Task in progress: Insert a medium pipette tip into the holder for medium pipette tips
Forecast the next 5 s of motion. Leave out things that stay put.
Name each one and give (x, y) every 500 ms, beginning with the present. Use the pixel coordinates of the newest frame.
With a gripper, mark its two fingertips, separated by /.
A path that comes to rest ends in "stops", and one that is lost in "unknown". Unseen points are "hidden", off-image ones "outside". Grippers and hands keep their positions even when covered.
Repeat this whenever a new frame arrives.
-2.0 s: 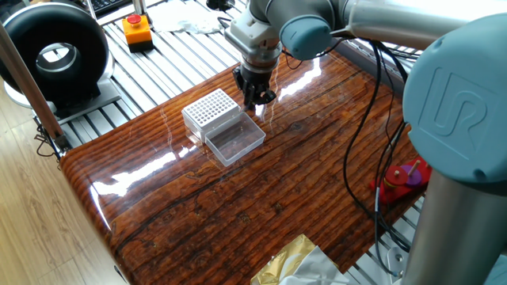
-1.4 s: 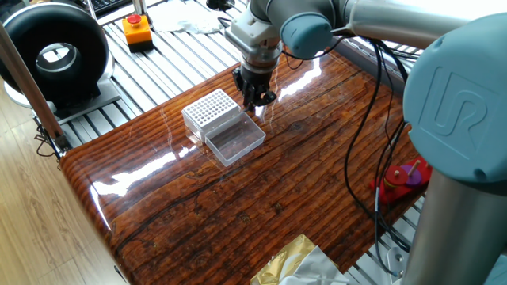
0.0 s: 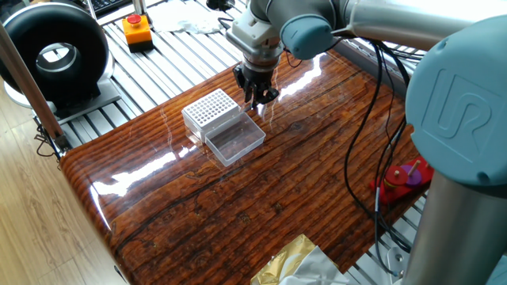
clear pipette tip: (245, 112) (246, 112) (247, 112) (249, 112) (251, 114) (255, 115) (259, 115) (261, 115) stops
gripper: (256, 106)/(249, 100) (256, 109)/(249, 103) (262, 111)/(254, 105) (265, 112)/(257, 105) (267, 112)/(258, 105) (271, 113)/(263, 106) (273, 113)/(266, 107) (273, 111)/(268, 107) (274, 110)/(270, 107) stops

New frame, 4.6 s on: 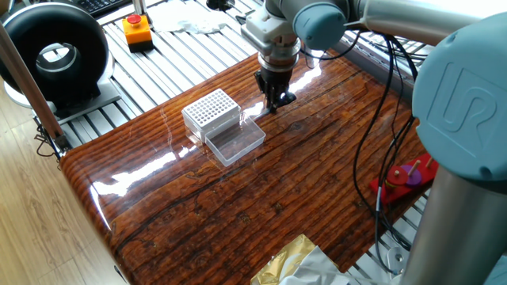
clear pipette tip: (262, 114) (264, 111) (267, 107) (269, 103) (274, 97) (280, 90) (285, 83) (287, 79) (287, 79) (286, 77) (285, 72)
gripper: (273, 109)/(272, 108) (273, 109)/(273, 108) (277, 106)/(276, 106) (278, 100)/(278, 99) (283, 95)/(283, 95) (284, 91)/(284, 90) (295, 78)/(295, 77) (299, 72)/(299, 72) (298, 72)/(298, 72) (298, 70)/(297, 70) (298, 65)/(298, 65)

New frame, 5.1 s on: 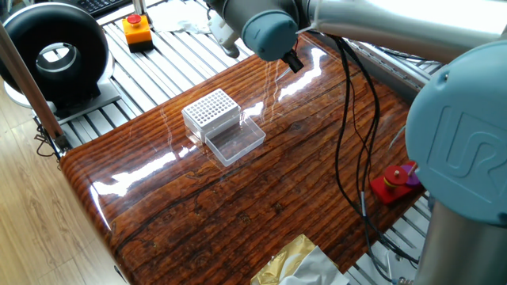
clear pipette tip: (285, 71) (283, 70) (278, 70) (269, 72) (257, 75) (249, 83) (245, 86) (245, 86) (245, 85) (240, 80) (237, 79)
gripper: (298, 65)/(297, 65) (295, 63)/(294, 63) (291, 61)/(291, 61) (283, 61)/(282, 61) (272, 65)/(272, 64) (265, 71)/(265, 71) (260, 78)/(259, 78) (262, 76)/(262, 76) (262, 74)/(262, 73) (255, 70)/(255, 70) (252, 68)/(252, 68)

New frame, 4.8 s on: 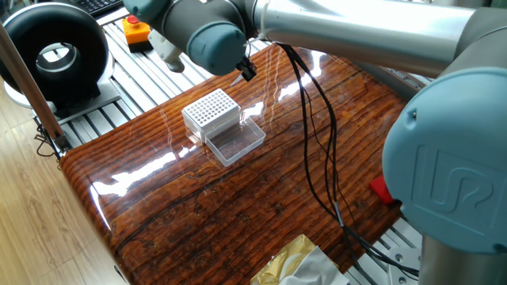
clear pipette tip: (239, 79) (234, 78) (226, 79) (218, 80) (214, 85) (212, 88) (213, 90) (215, 90) (219, 90) stops
gripper: (253, 69)/(253, 68) (249, 67)/(248, 67) (241, 67)/(241, 66) (234, 68)/(234, 68) (229, 69)/(229, 69) (228, 76)/(228, 76) (229, 77)/(229, 77) (232, 76)/(232, 76) stops

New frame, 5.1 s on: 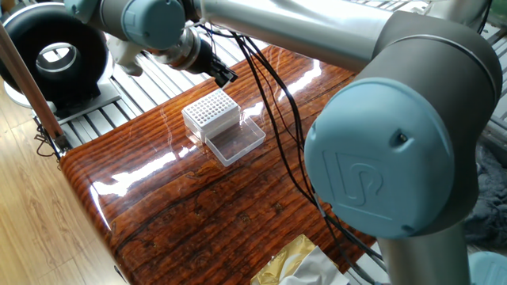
clear pipette tip: (220, 89) (223, 84) (225, 81) (226, 78) (225, 74) (217, 74) (211, 80) (204, 88) (200, 93) (196, 99) (192, 105)
gripper: (234, 78)/(234, 77) (233, 77)/(233, 76) (237, 69)/(237, 69) (244, 62)/(244, 62) (246, 58)/(245, 57) (241, 50)/(240, 50) (235, 44)/(234, 43) (235, 48)/(235, 48) (234, 52)/(234, 52) (233, 55)/(233, 55) (231, 56)/(231, 56)

